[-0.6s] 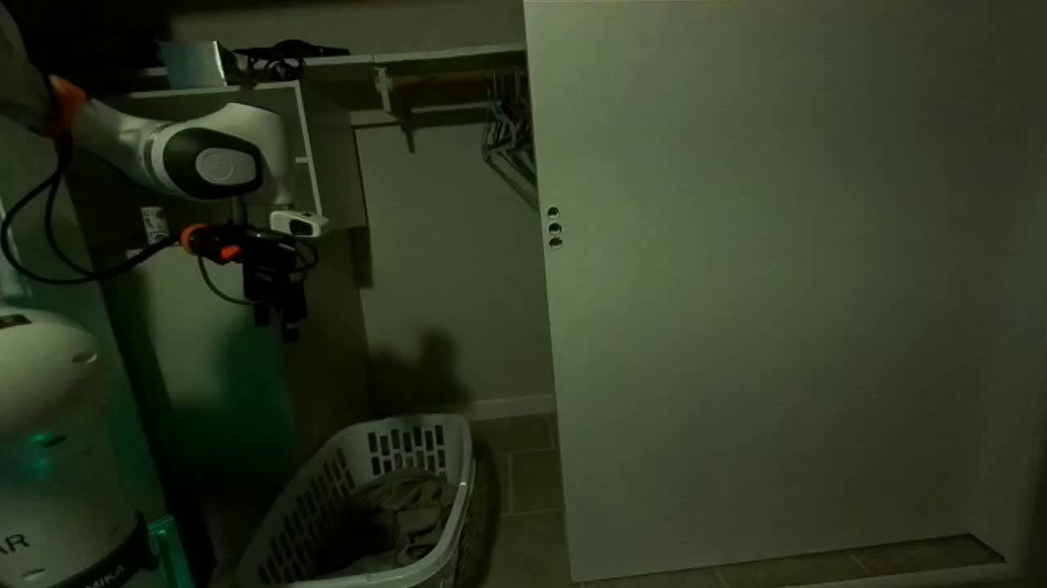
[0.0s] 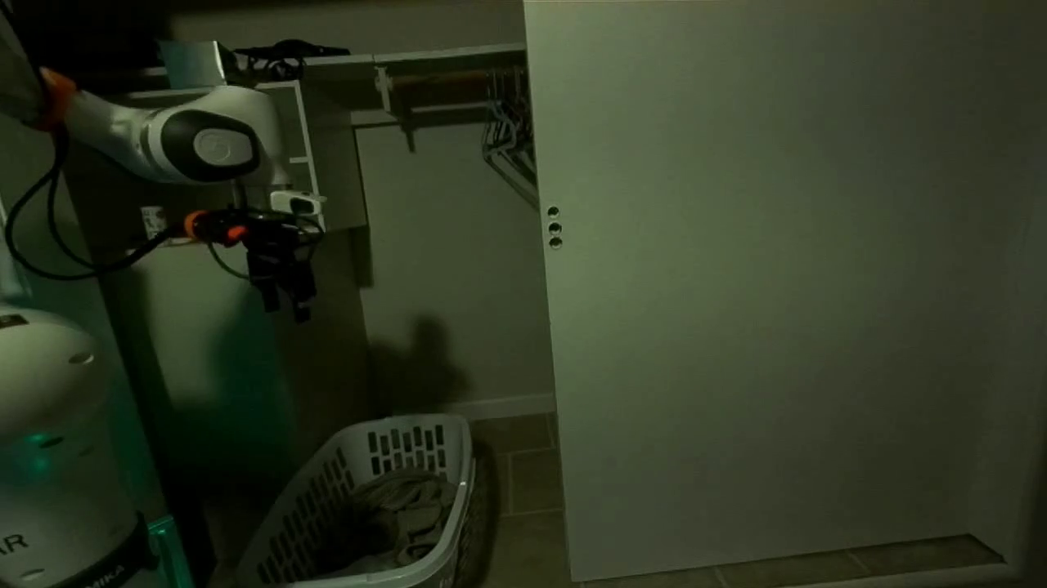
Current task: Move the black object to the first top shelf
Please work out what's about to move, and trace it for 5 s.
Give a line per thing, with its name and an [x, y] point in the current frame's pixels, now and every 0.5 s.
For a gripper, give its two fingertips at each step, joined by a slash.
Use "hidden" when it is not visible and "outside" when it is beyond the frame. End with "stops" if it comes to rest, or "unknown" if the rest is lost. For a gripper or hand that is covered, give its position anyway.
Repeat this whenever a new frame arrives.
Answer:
gripper: [305, 318]/[276, 309] [324, 215]/[290, 221] [314, 142]/[275, 154] [268, 105]/[226, 117] [266, 101]/[225, 113] [257, 80]/[216, 91] [238, 60]/[194, 66] [238, 66]/[195, 66] [244, 73]/[202, 71] [258, 74]/[218, 73] [256, 77]/[233, 76]

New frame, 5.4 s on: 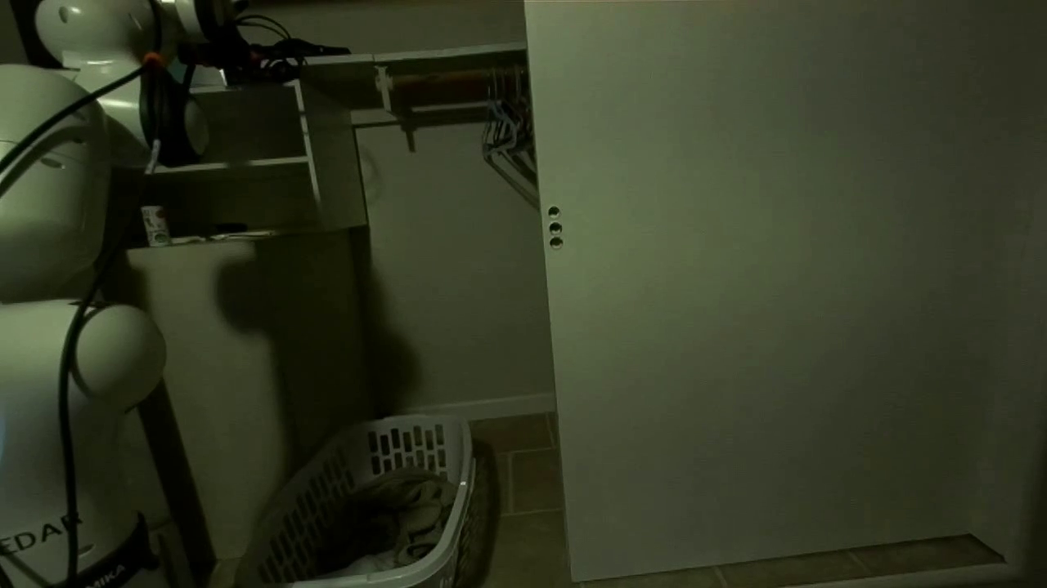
small black object: [270, 72] [270, 72] [263, 70] [251, 70] [239, 75] [242, 86] [255, 102] [266, 116] [275, 130] [284, 144] [288, 149]
gripper: [253, 77]/[240, 77] [252, 72]/[240, 72] [245, 64]/[232, 64] [238, 69]/[225, 69] [228, 75]/[214, 75] [223, 84]/[209, 85] [244, 102]/[231, 103] [281, 133]/[270, 133] [283, 147]/[271, 147] stops

